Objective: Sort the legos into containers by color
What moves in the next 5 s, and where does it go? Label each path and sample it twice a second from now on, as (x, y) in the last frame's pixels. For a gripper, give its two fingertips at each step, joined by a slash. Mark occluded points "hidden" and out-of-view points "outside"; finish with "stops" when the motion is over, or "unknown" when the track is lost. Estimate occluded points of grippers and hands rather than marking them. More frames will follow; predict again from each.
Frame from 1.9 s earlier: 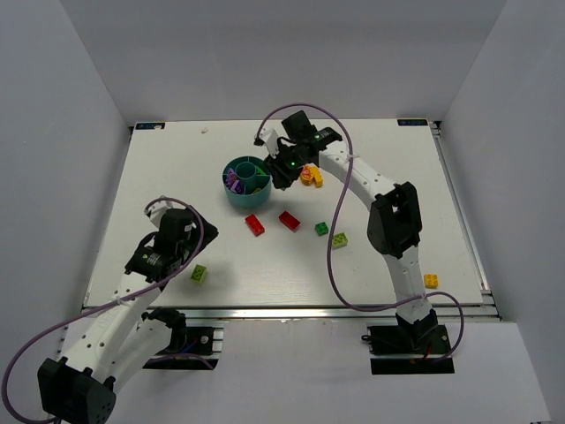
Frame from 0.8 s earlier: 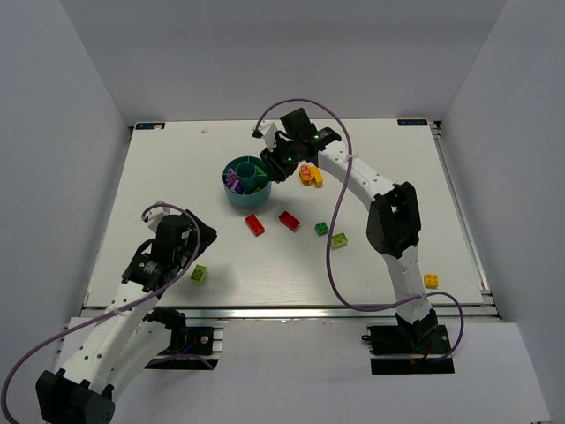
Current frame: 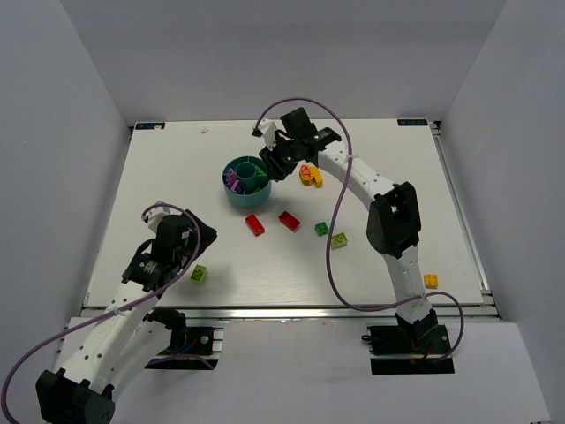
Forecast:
robot's left gripper: (195, 247)/(213, 230) (195, 250)/(213, 233) (194, 252)/(213, 236) (194, 252)/(213, 235) (193, 253)/(212, 236) (193, 252)/(212, 237) (194, 269)/(214, 258) (189, 268)/(211, 267) (194, 274)/(210, 274) (212, 244)/(222, 243) (253, 184)/(263, 187)
robot's right gripper: (269, 177)/(274, 170) (260, 166)/(266, 159) (256, 150)/(263, 145) (256, 158)/(263, 155) (254, 160)/(262, 157) (251, 161)/(267, 154) (300, 154)/(307, 143) (304, 188)/(310, 173) (310, 186)/(317, 171) (314, 184)/(321, 169) (317, 184)/(325, 169)

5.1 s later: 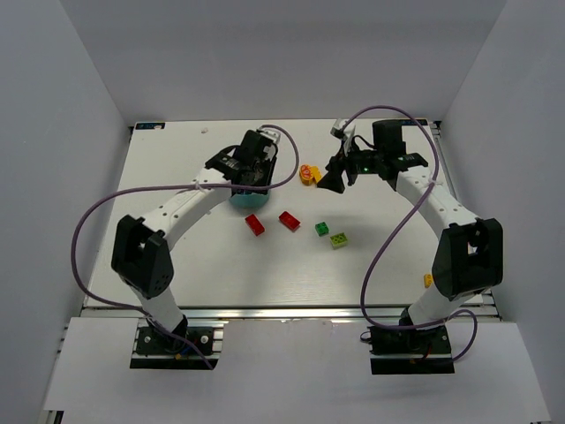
small green square brick: (321, 229) (321, 229) (321, 229) (321, 229) (321, 229) (321, 229) (321, 229) (318, 224) (307, 205) hidden (259, 158)
robot's left gripper: (254, 183)/(264, 186) (250, 174)/(260, 179) (251, 172)/(261, 176) (248, 174)/(263, 181) (256, 174)/(256, 174) (205, 199)/(228, 189) (202, 219)/(221, 205) (201, 224)/(220, 209) (201, 229)/(219, 215) (201, 231)/(218, 216) (203, 234)/(220, 219)
robot's right gripper: (317, 184)/(326, 168) (321, 182)/(330, 167) (322, 182)/(331, 167) (323, 182)/(332, 166) (327, 189)/(336, 175) (320, 221)/(336, 210) (315, 230)/(329, 222) (316, 231)/(324, 226) (289, 169)/(295, 162) (264, 158)/(270, 155) (257, 153)/(263, 152)

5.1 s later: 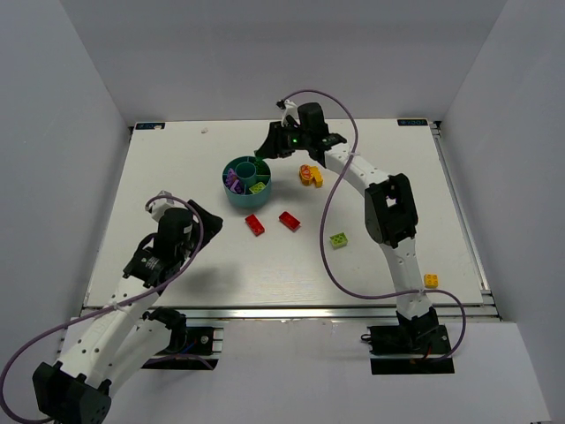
robot's left gripper: (203, 234)/(220, 219) (203, 234)/(220, 219) (203, 234)/(220, 218) (213, 225)/(213, 225) (215, 230)/(234, 218) (215, 233)/(233, 220) (215, 234)/(233, 222) (215, 235)/(233, 223) (214, 237)/(231, 224) (213, 239)/(229, 225) (212, 240)/(228, 226)
robot's right gripper: (257, 154)/(263, 152) (256, 159)/(262, 158) (254, 160)/(264, 156) (290, 166)/(301, 151) (352, 248)/(346, 225) (341, 245)/(332, 225) (339, 243)/(333, 227) (338, 242)/(334, 231) (305, 214)/(303, 204) (263, 187)/(263, 177) (255, 184)/(255, 174)

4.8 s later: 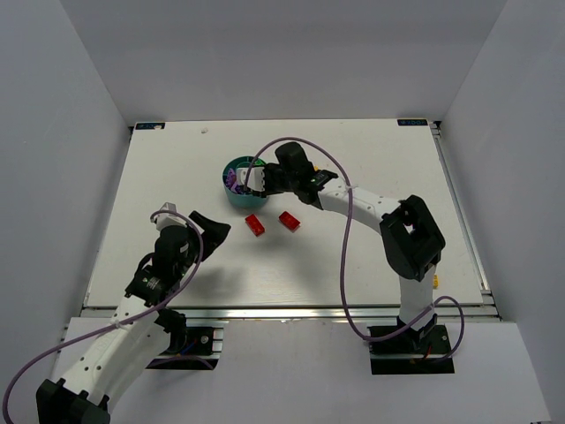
yellow square brick: (431, 281) hidden hidden hidden hidden (431, 281) (431, 281) (432, 281) (389, 252) (324, 208) (259, 164)
robot's left gripper: (212, 240)/(228, 225) (212, 241)/(227, 227) (224, 235)/(225, 233) (229, 237)/(243, 226) (231, 236)/(246, 224) (231, 239)/(246, 227) (230, 239)/(246, 227) (230, 241)/(245, 229) (226, 242)/(241, 230) (217, 236)/(234, 222) (211, 238)/(227, 223)
robot's right gripper: (259, 183)/(258, 173) (254, 191)/(254, 174) (259, 187)/(262, 159) (345, 210)/(351, 202) (401, 288)/(415, 266) (422, 288)/(432, 264) (428, 289)/(436, 266) (428, 286)/(432, 274) (402, 235)/(406, 226) (306, 165)/(311, 159) (244, 148)/(250, 144)

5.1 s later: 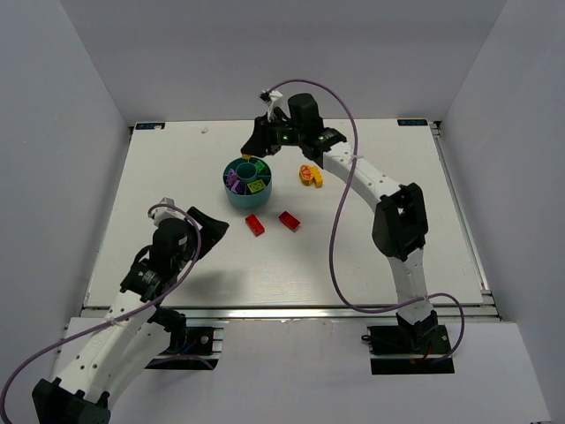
yellow square brick: (246, 155) (244, 161) (242, 166) (247, 176) (247, 176) (247, 176) (247, 176) (247, 176) (247, 176) (247, 176) hidden
long yellow brick: (316, 177) (316, 177) (316, 177) (316, 177) (316, 177) (316, 177) (316, 177) (316, 177) (316, 176) (314, 172) (314, 162)
robot's left gripper: (210, 238)/(226, 224) (208, 242)/(224, 227) (207, 242)/(223, 226) (208, 243)/(224, 227) (224, 234)/(238, 223) (242, 233)/(259, 223) (246, 230)/(261, 220) (233, 224)/(248, 214) (220, 231)/(236, 218) (226, 229)/(242, 216) (253, 204)/(270, 191)
robot's right gripper: (243, 149)/(249, 145) (232, 160)/(239, 155) (237, 162)/(244, 157) (236, 163)/(247, 155) (274, 160)/(283, 146) (311, 181)/(322, 167) (319, 183)/(330, 170) (313, 181)/(330, 174) (312, 181)/(324, 174) (315, 180)/(321, 177) (316, 175)/(321, 170)

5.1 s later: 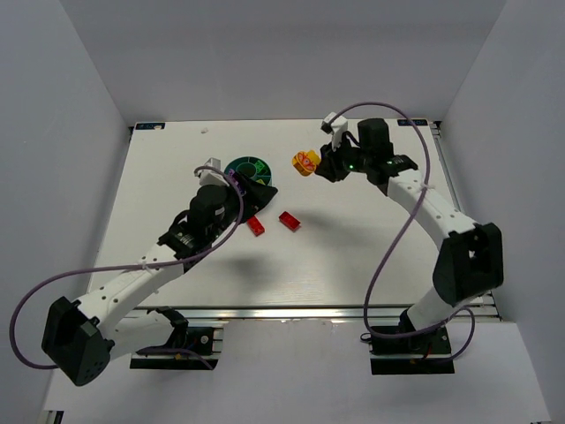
rounded orange patterned brick: (303, 164) (290, 194) (289, 191) (287, 189) (279, 190) (260, 182) (246, 166) (245, 164) (246, 167) (245, 172) (245, 172)
long yellow brick: (314, 160) (300, 186) (299, 185) (298, 183) (297, 184) (301, 180) (305, 179) (305, 178) (305, 178) (304, 181) (302, 185)
robot's left gripper: (259, 201)/(275, 189) (280, 193)/(294, 184) (278, 198)/(291, 188) (278, 199)/(291, 190) (281, 194)/(288, 190) (241, 187)/(247, 182) (236, 163)/(245, 159) (235, 165)/(245, 162) (237, 169)/(247, 166) (234, 167)/(252, 162) (236, 145)/(245, 142)
robot's right gripper: (315, 171)/(320, 166) (299, 197)/(303, 191) (300, 194)/(304, 188) (298, 194)/(302, 188) (297, 195)/(301, 189) (308, 187)/(313, 182) (309, 187)/(314, 182) (309, 188)/(314, 183) (309, 188)/(314, 183) (309, 188)/(314, 183) (299, 195)/(302, 188)

